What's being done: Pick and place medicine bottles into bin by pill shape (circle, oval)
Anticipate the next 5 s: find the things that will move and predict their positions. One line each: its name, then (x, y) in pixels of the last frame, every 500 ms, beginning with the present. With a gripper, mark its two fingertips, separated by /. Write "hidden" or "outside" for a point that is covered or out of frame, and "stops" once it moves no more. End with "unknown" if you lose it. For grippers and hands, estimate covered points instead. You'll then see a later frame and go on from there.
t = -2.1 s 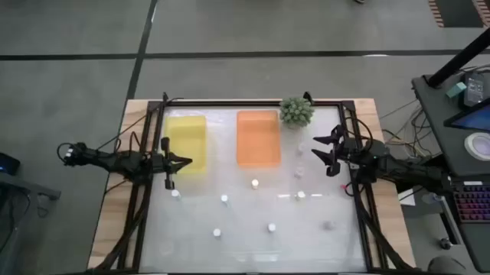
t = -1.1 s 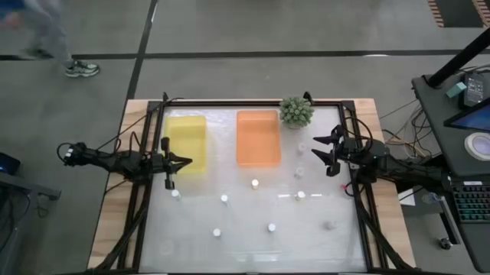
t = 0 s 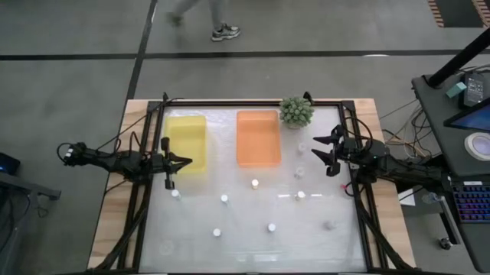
robot's left gripper: (193, 162)/(193, 162) (193, 162)/(193, 162) (193, 162)/(193, 162) (193, 162)/(193, 162) (193, 162)/(193, 162) (192, 160)/(192, 160) (178, 153)/(178, 153) (188, 148)/(188, 148) (224, 161)/(224, 161) (245, 213)/(245, 213) (213, 233)/(213, 233)
robot's right gripper: (310, 150)/(311, 140) (310, 150)/(312, 140) (310, 150)/(312, 140) (310, 150)/(312, 140) (315, 143)/(315, 134) (316, 141)/(317, 131) stops

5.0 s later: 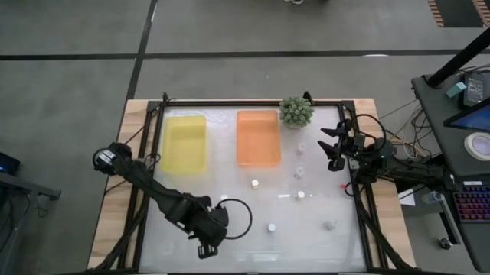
robot's left gripper: (213, 233)/(213, 233) (217, 230)/(217, 230) (217, 223)/(218, 233) (215, 228)/(215, 241) (219, 227)/(220, 240) (218, 227)/(219, 239) (218, 230)/(218, 237) (219, 232)/(219, 237) (212, 184)/(214, 189) (190, 128)/(193, 131) (184, 122)/(187, 124)

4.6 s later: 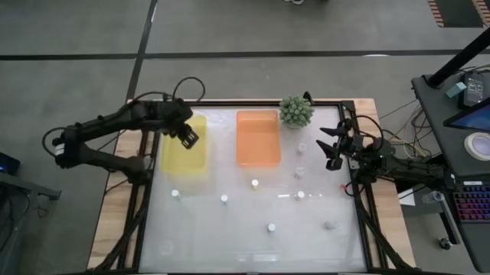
robot's left gripper: (186, 126)/(190, 129) (185, 121)/(189, 124) (192, 122)/(195, 124) (195, 124)/(198, 126) (192, 122)/(198, 125) (192, 112)/(198, 116) (220, 121)/(224, 128) (234, 156)/(233, 167) (236, 158)/(235, 169) (234, 158)/(233, 169) (222, 157)/(221, 167)
robot's right gripper: (313, 141)/(317, 130) (313, 141)/(317, 130) (313, 141)/(317, 130) (313, 141)/(317, 130) (313, 141)/(317, 130) (313, 141)/(317, 130) (314, 141)/(316, 130) (315, 140)/(315, 131) (316, 138)/(315, 132) (315, 133)/(314, 128) (301, 134)/(306, 130)

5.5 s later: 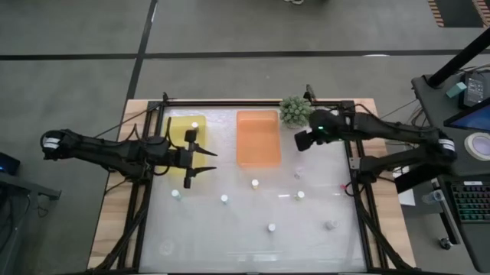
clear medicine bottle: (301, 149) (301, 149) (301, 149) (301, 149) (301, 149) (301, 149) (301, 149) (301, 149) hidden hidden (257, 134)
robot's left gripper: (217, 155)/(216, 166) (214, 155)/(213, 166) (212, 151)/(212, 161) (212, 150)/(212, 161) (212, 150)/(212, 161) (212, 149)/(212, 160) (212, 149)/(212, 160) (212, 149)/(212, 160) (212, 149)/(212, 160) (212, 150)/(212, 160) (197, 136)/(200, 145)
robot's right gripper: (295, 138)/(303, 135) (298, 142)/(308, 139) (296, 145)/(306, 142) (296, 145)/(304, 141) (294, 144)/(308, 138) (294, 147)/(306, 142) (293, 150)/(305, 145) (295, 149)/(303, 146) (295, 147)/(301, 144) (282, 138)/(287, 134) (254, 135)/(258, 130)

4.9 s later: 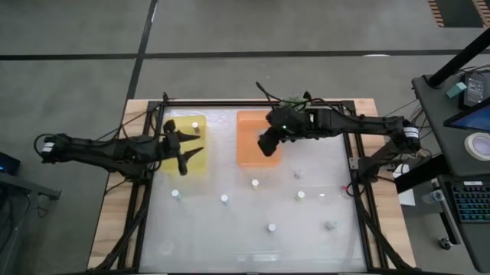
clear medicine bottle: (263, 134) (233, 134) (207, 131) (199, 132) (199, 142) (197, 146) (190, 157) (191, 160) (191, 162) stops
robot's left gripper: (199, 137)/(202, 146) (192, 133)/(195, 143) (186, 131)/(189, 141) (181, 130)/(184, 139) (181, 130)/(184, 139) stops
robot's right gripper: (259, 136)/(263, 131) (232, 135)/(236, 129) (205, 132)/(209, 126) (197, 136)/(201, 130) (197, 143)/(200, 138) (197, 145)/(201, 138) (200, 145)/(202, 139) (218, 156)/(219, 152) (228, 180)/(228, 176) (225, 188)/(225, 184) (227, 197)/(227, 188)

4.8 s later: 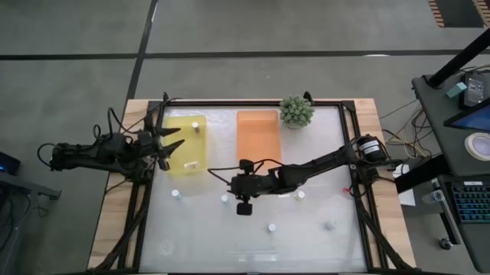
white-capped medicine bottle: (224, 200) (224, 200) (224, 200) (224, 200) (224, 200) (226, 187) (233, 152) hidden hidden hidden hidden
robot's right gripper: (226, 191)/(227, 186) (226, 202)/(227, 188) (222, 203)/(223, 190) (220, 205)/(221, 193) (221, 201)/(221, 196) (219, 195)/(219, 189) (228, 153)/(229, 147) (239, 121)/(242, 118) (241, 119)/(245, 115) (240, 118)/(246, 112) (234, 131)/(240, 124)

